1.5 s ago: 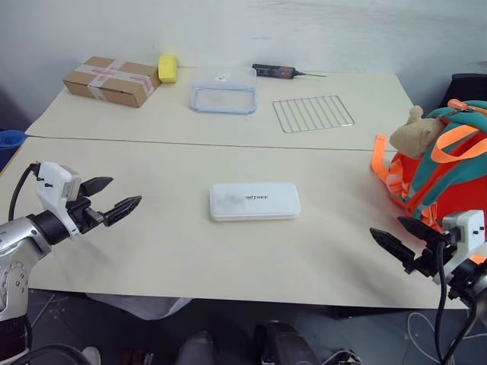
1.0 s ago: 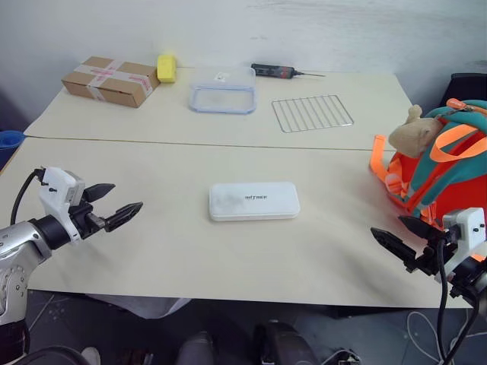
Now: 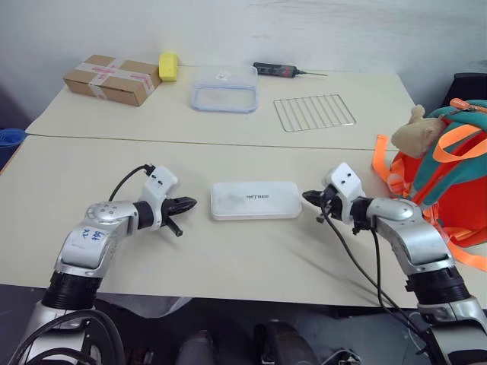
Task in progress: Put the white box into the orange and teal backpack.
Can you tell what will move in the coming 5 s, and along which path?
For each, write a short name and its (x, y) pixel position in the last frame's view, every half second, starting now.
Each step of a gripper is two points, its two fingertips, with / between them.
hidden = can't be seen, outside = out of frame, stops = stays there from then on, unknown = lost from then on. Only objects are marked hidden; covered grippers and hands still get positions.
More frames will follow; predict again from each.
white flat box: (255, 201) (255, 200) (255, 200) (254, 199) (256, 198) (258, 198) (256, 152) (257, 150) (232, 124) (213, 99) (206, 80)
orange and teal backpack: (447, 172) (447, 172) (447, 172) (447, 172) (447, 172) (447, 172) (447, 172) (447, 167) (444, 160) (393, 169) (336, 181)
beige plush zipper charm: (415, 136) (415, 136) (415, 136) (415, 136) (415, 136) (415, 136) (411, 132) (416, 129) (408, 116) (317, 141) (277, 187)
left gripper: (196, 200)/(197, 202) (193, 198)/(196, 199) (191, 197)/(196, 196) (204, 205)/(209, 203) (221, 204)/(226, 200) (235, 203)/(240, 198) (226, 167)/(229, 161) (225, 167)/(228, 163) (210, 143)/(212, 139) (194, 120)/(196, 116) (177, 106)/(177, 104)
right gripper: (301, 195)/(304, 193) (303, 199)/(305, 198) (304, 204)/(306, 202) (302, 205)/(304, 203) (299, 206)/(301, 203) (298, 208)/(300, 205) (394, 221)/(423, 211) (396, 167)/(434, 157) (396, 160)/(430, 152) (325, 197)/(358, 179) (328, 230)/(352, 207)

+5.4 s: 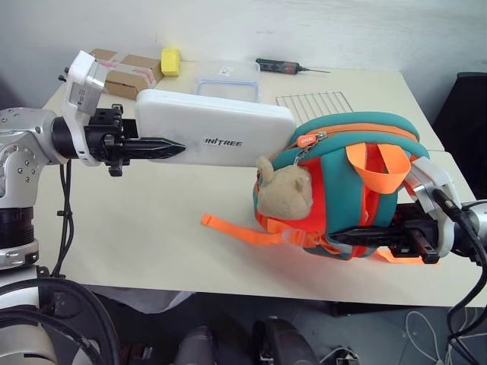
white flat box: (215, 129) (204, 93) (234, 152) (244, 154) (255, 156) (266, 160) hidden hidden hidden hidden hidden
beige plush zipper charm: (284, 191) (279, 191) (284, 194) (284, 196) (284, 199) (284, 201) (284, 193) (281, 187) (281, 184) (272, 165) (224, 163)
left gripper: (186, 138)/(186, 148) (172, 109)/(171, 115) (207, 148)/(206, 164) (219, 145)/(218, 161) (232, 142)/(230, 158) (247, 141)/(243, 158) (302, 155)/(295, 173) (287, 151)/(281, 190) (284, 160)/(282, 199) (279, 151)/(278, 175) (228, 153)/(228, 170)
right gripper: (329, 236)/(352, 212) (325, 233)/(349, 211) (320, 232)/(345, 212) (318, 233)/(342, 214) (315, 235)/(339, 215) (313, 236)/(337, 217) (309, 233)/(334, 214) (307, 229)/(332, 211) (305, 227)/(330, 209) (304, 228)/(330, 210) (301, 228)/(326, 212)

